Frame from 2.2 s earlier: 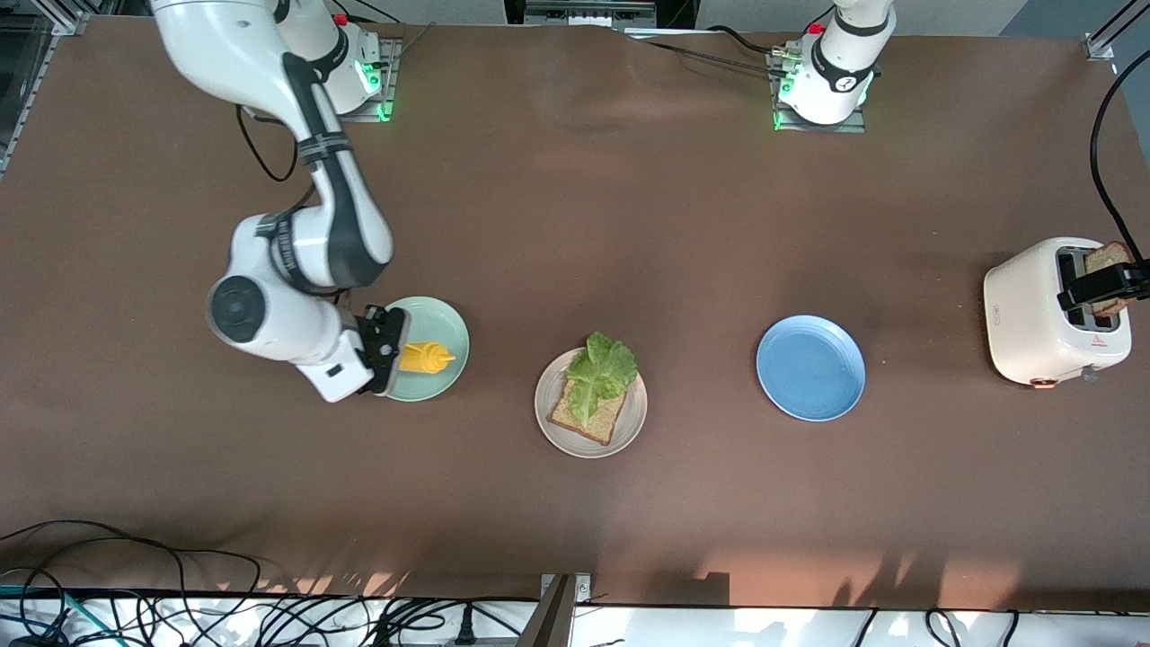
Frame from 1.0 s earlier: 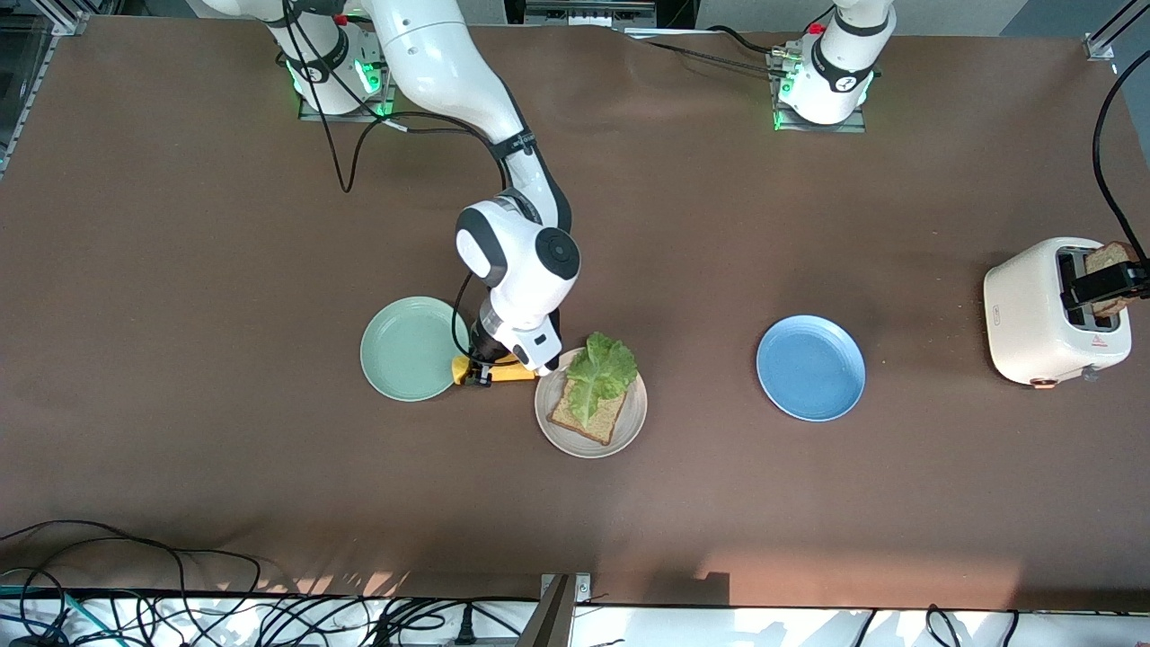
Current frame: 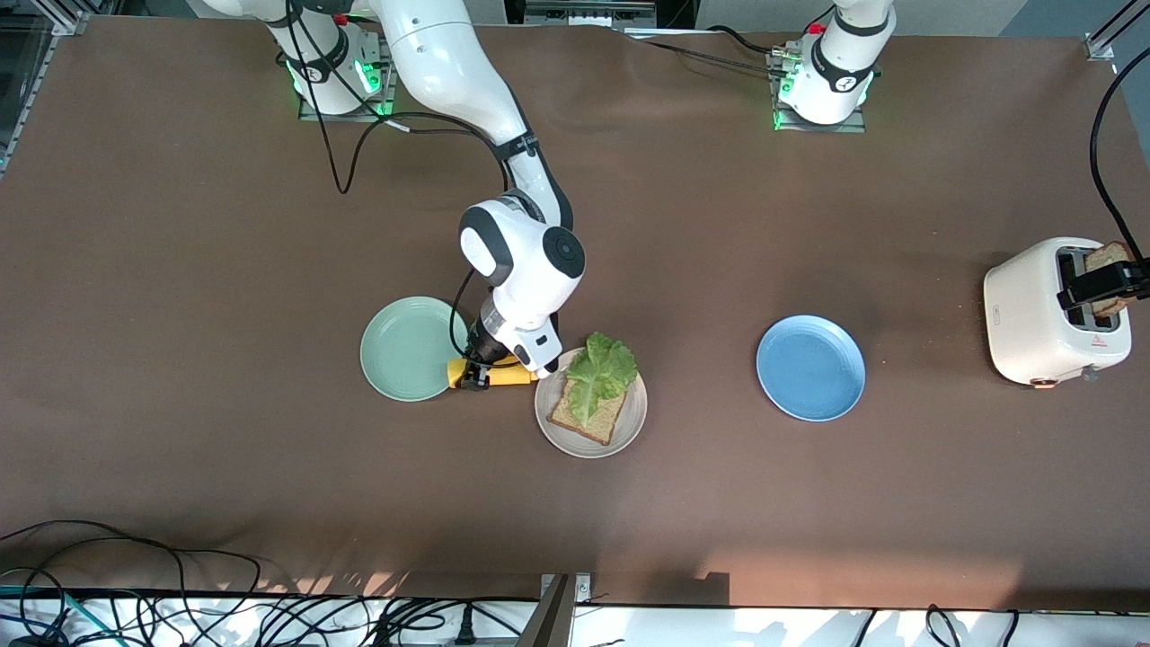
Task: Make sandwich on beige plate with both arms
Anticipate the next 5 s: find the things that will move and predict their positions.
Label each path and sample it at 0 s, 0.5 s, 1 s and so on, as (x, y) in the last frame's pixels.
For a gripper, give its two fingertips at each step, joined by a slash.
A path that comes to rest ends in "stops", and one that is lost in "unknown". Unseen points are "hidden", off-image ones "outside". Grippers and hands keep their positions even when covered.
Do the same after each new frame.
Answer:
yellow mustard bottle: (496, 372) (493, 373) (469, 377) (412, 370) (352, 352) (318, 340) (324, 334) stops
toasted bread slice: (1107, 280) (1107, 280) (1107, 280) (1108, 280) (1112, 279) (1112, 279) (1112, 279) (1112, 279) (1114, 281) (1103, 282) (1048, 285)
robot's left gripper: (1062, 301)/(1132, 292) (1061, 301)/(1131, 292) (1059, 301)/(1129, 292) (1069, 302)/(1137, 290) (1114, 300)/outside (1131, 287)/outside (1121, 271)/outside (1111, 266)/(1143, 265) (1120, 271)/(1127, 271) (1146, 257)/outside (1071, 262)/(1077, 261)
robot's right gripper: (459, 386)/(461, 369) (458, 387)/(460, 369) (430, 385)/(435, 366) (368, 384)/(370, 362) (344, 370)/(340, 349) (331, 360)/(325, 342) (345, 349)/(339, 331) (355, 352)/(346, 322) (329, 362)/(318, 319) (267, 381)/(257, 336) (201, 390)/(205, 335)

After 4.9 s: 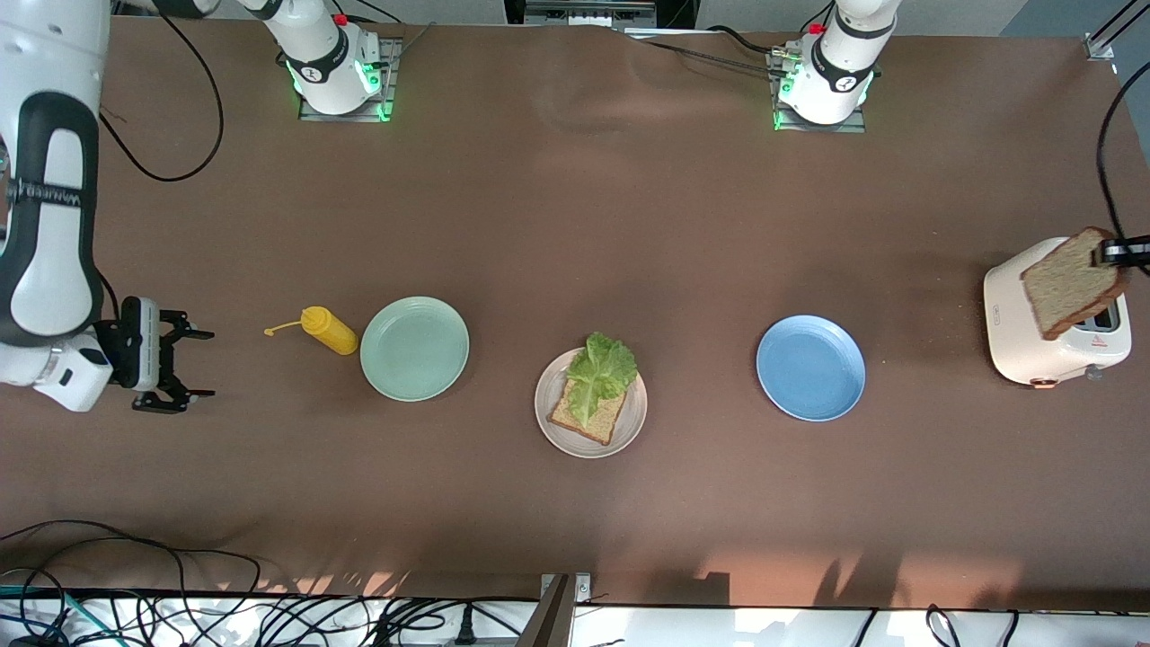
toasted bread slice: (1071, 282) (967, 297) (862, 323) (761, 358) (671, 399) (617, 414) (591, 419) (589, 419) stops
robot's left gripper: (1096, 257)/(1103, 257) (974, 268)/(980, 267) (872, 297)/(877, 295) (760, 339)/(764, 336) (668, 377)/(671, 374) (624, 408)/(627, 404) (585, 395)/(588, 391) (585, 397)/(587, 394) (581, 395)/(589, 386) (578, 386)/(608, 355) (600, 360)/(635, 329)
robot's right gripper: (210, 391)/(210, 338) (175, 363)/(197, 307) (154, 337)/(198, 289) (149, 300)/(208, 271) (124, 251)/(193, 235) (114, 235)/(185, 223) (106, 232)/(177, 222) (81, 233)/(151, 226) (81, 236)/(151, 229) (72, 235)/(142, 230) (70, 234)/(141, 230)

